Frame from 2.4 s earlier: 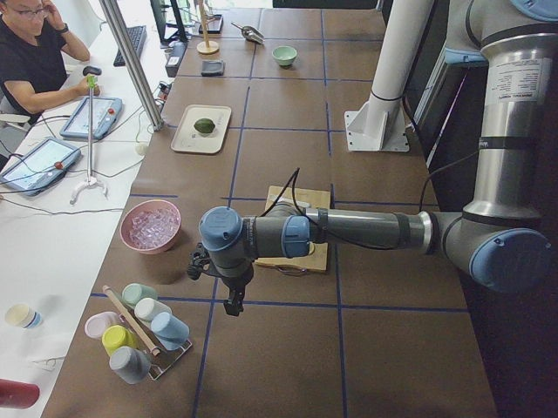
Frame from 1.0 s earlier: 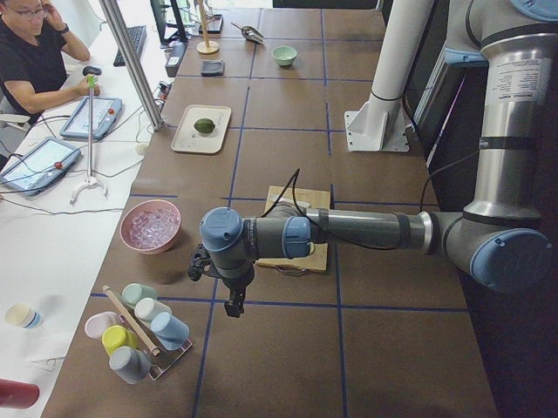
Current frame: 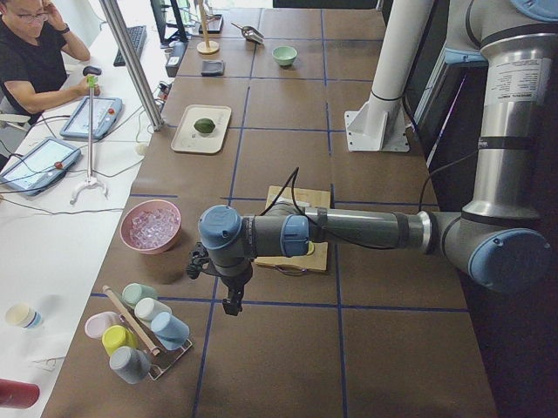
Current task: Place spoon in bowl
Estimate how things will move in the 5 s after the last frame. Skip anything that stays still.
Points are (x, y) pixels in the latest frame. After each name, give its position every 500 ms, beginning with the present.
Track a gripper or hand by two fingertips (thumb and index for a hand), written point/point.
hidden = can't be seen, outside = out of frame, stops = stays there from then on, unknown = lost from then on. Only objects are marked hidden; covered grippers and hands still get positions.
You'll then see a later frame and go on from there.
green bowl: (284, 56) (284, 56) (284, 56) (284, 56) (284, 56) (282, 55) (278, 54) (276, 62) (278, 87) (278, 102) (277, 110)
hand on the left: (45, 17)/(43, 3) (56, 18)/(55, 8) (66, 20)/(67, 13) (58, 15)/(58, 9) (44, 7)/(42, 3) (39, 7)/(36, 1) (41, 13)/(39, 2) (43, 16)/(40, 2) (42, 15)/(39, 2) (44, 19)/(43, 8) (48, 25)/(49, 17)
robot's right gripper: (281, 5)/outside (279, 24)/(280, 17) (282, 46)/(284, 40) (285, 55)/(286, 48) (285, 56)/(286, 50) (285, 54)/(285, 54) (284, 50)/(284, 50) (276, 57)/(277, 57) (281, 83)/(281, 83) (281, 107)/(281, 106) (283, 118)/(283, 117)

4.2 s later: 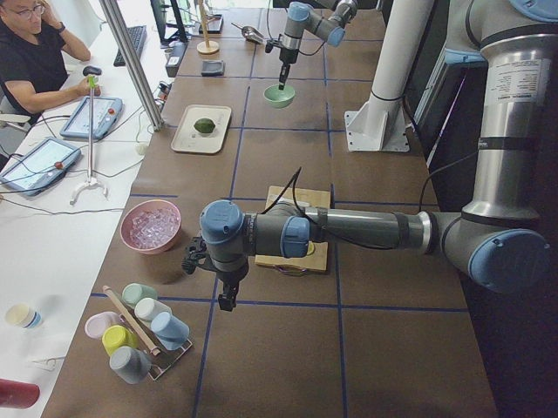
green bowl: (279, 96) (278, 105) (277, 113) (276, 120) stops
hand on the left: (42, 15)/(38, 2) (46, 21)/(45, 11) (49, 27)/(52, 21) (53, 35)/(58, 32) (57, 50)/(62, 49) (61, 65)/(67, 67) (63, 74)/(70, 77) outside outside outside outside
hand on the right: (92, 79)/(99, 85) (89, 79)/(97, 84) (87, 78)/(95, 83) (84, 77)/(92, 82) (77, 77)/(84, 81) (70, 77)/(75, 80) (73, 75)/(79, 78) (87, 68)/(97, 73) stops
robot's left gripper: (233, 305)/(242, 274) (232, 305)/(242, 274) (232, 305)/(242, 274) (232, 305)/(242, 274) (232, 306)/(242, 275) (229, 290)/(239, 261) (242, 241)/(248, 215) (264, 211)/(266, 189) (278, 205)/(279, 185) (282, 209)/(283, 190) (285, 209)/(286, 191)
robot's right gripper: (283, 91)/(283, 91) (281, 112)/(281, 112) (283, 118)/(283, 117) (282, 115)/(282, 115) (280, 116)/(283, 111) (277, 110)/(283, 102) (274, 97)/(279, 87) (265, 76)/(266, 65) (262, 56)/(261, 47) (264, 47)/(263, 37) (263, 44)/(262, 35)

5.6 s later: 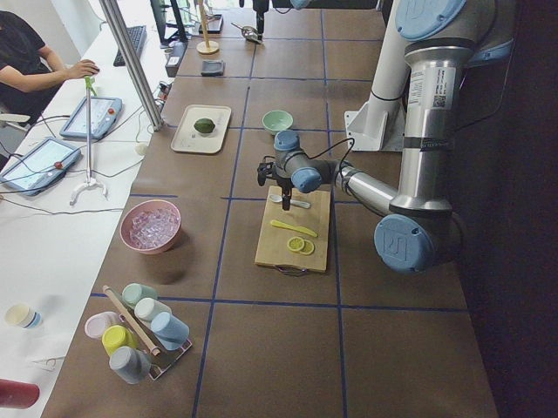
white spoon: (289, 201) (289, 201) (289, 200) (288, 192) (285, 159) (282, 126) (282, 123) stops
hand on the right: (89, 65)/(100, 70) (89, 66)/(100, 70) (89, 66)/(100, 70) (89, 66)/(99, 70) (89, 66)/(99, 70) (89, 66)/(99, 70) (89, 66)/(99, 70) (89, 66)/(99, 70) (82, 64)/(92, 68) (69, 61)/(77, 65) (68, 63)/(75, 66)
robot's left gripper: (287, 210)/(288, 193) (288, 209)/(288, 198) (289, 205)/(289, 202) (289, 202)/(289, 199) (290, 177)/(290, 174) (282, 131)/(282, 129) (280, 110)/(280, 108) (280, 113)/(280, 110) (281, 116)/(279, 107) (280, 121)/(278, 106) (267, 148)/(271, 131)
robot's right gripper: (262, 43)/(261, 34) (262, 43)/(261, 33) (262, 42)/(261, 33) (262, 41)/(262, 32) (264, 38)/(262, 28) (269, 23)/(266, 14) (276, 18)/(273, 11) stops

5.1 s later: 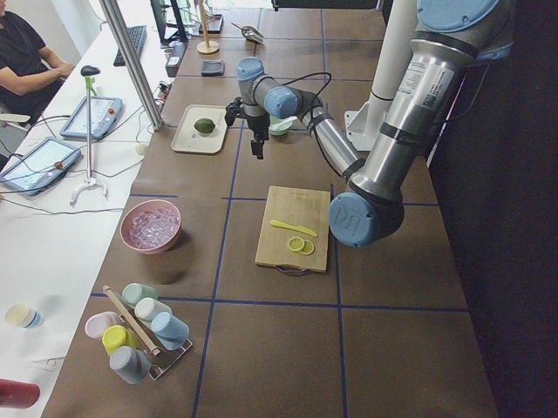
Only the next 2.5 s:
robot's left gripper: (261, 160)/(266, 142) (241, 212)/(250, 190) (237, 269)/(246, 241) (241, 301)/(249, 269) (252, 320)/(258, 286) (252, 324)/(258, 291)

